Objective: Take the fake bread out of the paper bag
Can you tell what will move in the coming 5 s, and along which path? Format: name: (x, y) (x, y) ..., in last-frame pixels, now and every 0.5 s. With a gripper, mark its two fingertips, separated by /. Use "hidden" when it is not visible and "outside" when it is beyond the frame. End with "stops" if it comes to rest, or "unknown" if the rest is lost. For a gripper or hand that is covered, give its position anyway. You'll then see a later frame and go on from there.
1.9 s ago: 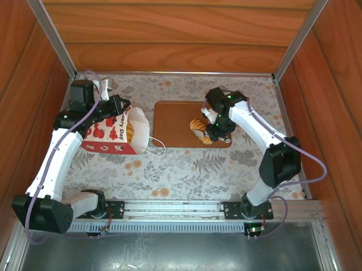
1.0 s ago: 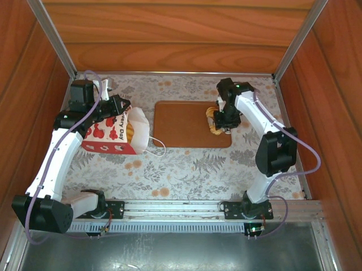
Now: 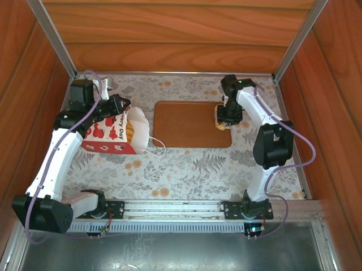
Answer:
white-tipped tongs: (225, 119) (225, 119) (225, 119) (225, 119) (225, 119) (226, 119) (216, 124) (185, 140) (162, 147) (145, 142) (136, 136)
robot's left gripper: (130, 101)/(130, 101) (130, 102)/(130, 102) (130, 102)/(130, 102) (130, 102)/(130, 102) (130, 102)/(130, 102) (130, 102)/(130, 102) (128, 101)/(128, 101) (125, 104)/(125, 104) (125, 109)/(125, 109) stops
robot's right gripper: (220, 124)/(230, 125) (221, 124)/(231, 125) (221, 123)/(231, 124) (220, 124)/(230, 124) (221, 124)/(230, 124) (220, 123)/(231, 124) (220, 121)/(230, 121) (186, 146)/(191, 143) (167, 160)/(171, 152) (155, 147)/(158, 135) (151, 145)/(151, 132)

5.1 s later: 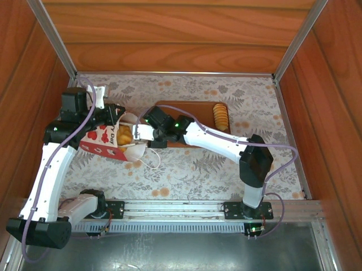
small oval bread loaf: hidden hidden (122, 126) (136, 126) (160, 125) (192, 125) (189, 128) (189, 128) (190, 127) (191, 126) (196, 123)
white-tipped tongs: (135, 135) (130, 134) (142, 129) (160, 134) (183, 140) (206, 143) (201, 141) (196, 126) (196, 128) (199, 127) (203, 124)
robot's left gripper: (125, 109)/(125, 109) (126, 109)/(126, 109) (124, 108)/(124, 108) (122, 103)/(122, 103) (119, 102)/(119, 102) stops
robot's right gripper: (150, 143)/(150, 130) (147, 142)/(147, 132) (154, 136)/(156, 128) (169, 144)/(171, 136) (192, 149)/(197, 141) (207, 148)/(214, 144) (204, 147)/(213, 142) (196, 132)/(206, 130) (194, 133)/(204, 131) (196, 134)/(205, 132) (202, 125)/(211, 123)

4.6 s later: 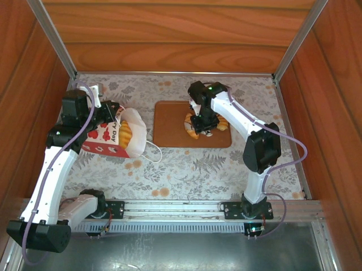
small oval bread loaf: (192, 126) (197, 122) (203, 118) (205, 117) stops
golden croissant: (124, 134) (125, 135) (125, 135) (125, 135) (125, 135) (125, 135) (125, 135) (125, 135) (123, 138) (122, 140) (121, 142)
white-tipped tongs: (199, 126) (203, 123) (208, 120) (210, 119) (211, 119) (211, 119) (211, 119) (209, 117) (179, 135) (159, 144) (144, 149)
robot's left gripper: (118, 104)/(118, 104) (118, 104)/(118, 104) (119, 105)/(119, 105) (119, 105)/(119, 105) (119, 105)/(119, 105) (119, 105)/(119, 105) (120, 105)/(120, 105) (120, 105)/(120, 105) (118, 108)/(118, 108) (118, 108)/(118, 108) (119, 114)/(119, 114)
robot's right gripper: (197, 133)/(206, 130) (203, 125)/(212, 123) (206, 124)/(215, 122) (206, 125)/(216, 123) (208, 124)/(217, 123) (208, 123)/(217, 122) (207, 123)/(217, 122) (207, 122)/(216, 120) (182, 146)/(187, 139) (160, 157)/(165, 153) (141, 159)/(149, 158)

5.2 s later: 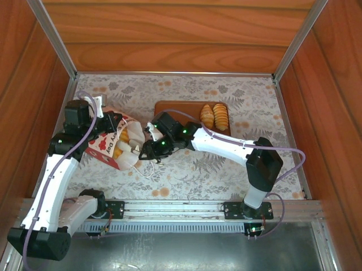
golden croissant: (120, 143) (120, 144) (120, 145) (121, 145) (122, 146) (138, 144) (154, 142) (171, 135) (186, 127) (187, 124) (188, 120)
white-tipped tongs: (137, 151) (132, 150) (126, 149) (124, 148) (132, 151) (152, 150) (171, 150) (185, 143) (192, 134) (193, 130) (194, 125)
robot's left gripper: (121, 115)/(121, 115) (125, 121)/(125, 121) (127, 123)/(127, 123) (126, 121)/(126, 121) (124, 120)/(124, 120) (122, 120)/(122, 120) (121, 118)/(121, 118) (120, 116)/(120, 116) stops
robot's right gripper: (140, 158)/(148, 158) (134, 155)/(144, 156) (129, 155)/(139, 157) (129, 157)/(140, 158) (134, 160)/(142, 159) (144, 162)/(152, 159) (160, 164)/(167, 160) (191, 146)/(200, 145) (190, 141)/(200, 138) (190, 142)/(201, 139) (191, 134)/(200, 132)

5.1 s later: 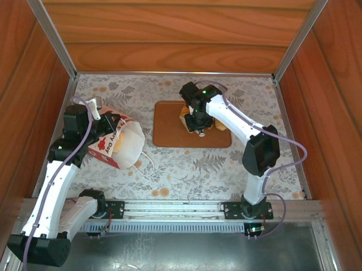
white-tipped tongs: (194, 124) (195, 124) (196, 123) (196, 121) (194, 122) (187, 125) (155, 153) (138, 156) (128, 155) (120, 153) (126, 149)
robot's left gripper: (119, 115)/(119, 115) (119, 115)/(119, 115) (120, 115)/(120, 115) (120, 115)/(120, 115) (119, 115)/(119, 115) (111, 115)/(111, 115) (105, 114)/(105, 114) (109, 115)/(109, 115) (111, 115)/(111, 115) (111, 115)/(111, 115) (111, 118)/(111, 118)
robot's right gripper: (192, 130)/(201, 128) (193, 128)/(204, 126) (194, 127)/(204, 125) (194, 126)/(204, 123) (193, 124)/(205, 122) (187, 135)/(194, 133) (160, 163)/(165, 157) (147, 165)/(150, 156) (145, 163)/(147, 153) (137, 158)/(138, 148) (141, 154)/(143, 150)

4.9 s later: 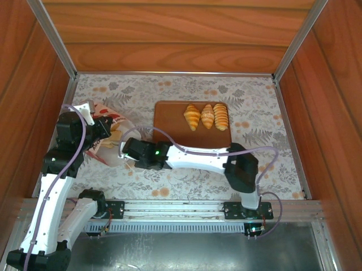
thick bread slice: (111, 138) (114, 142) (117, 138) (119, 135) (120, 136) (120, 136) (127, 137) (147, 137) (162, 135) (171, 132) (173, 129)
round golden bun: (110, 132) hidden hidden hidden hidden (109, 140) stops
white-tipped tongs: (124, 149) (135, 151) (139, 146) (142, 142) (140, 145) (142, 146) (152, 149) (171, 150) (185, 143) (194, 135) (196, 132)
robot's right gripper: (140, 154)/(141, 149) (141, 160)/(144, 157) (144, 156)/(148, 153) (148, 154)/(154, 150) (145, 156)/(150, 152) (145, 155)/(148, 152) (155, 156)/(158, 155) (174, 159)/(177, 158) (184, 151)/(187, 150) (195, 142)/(198, 142) (195, 139)/(202, 139)

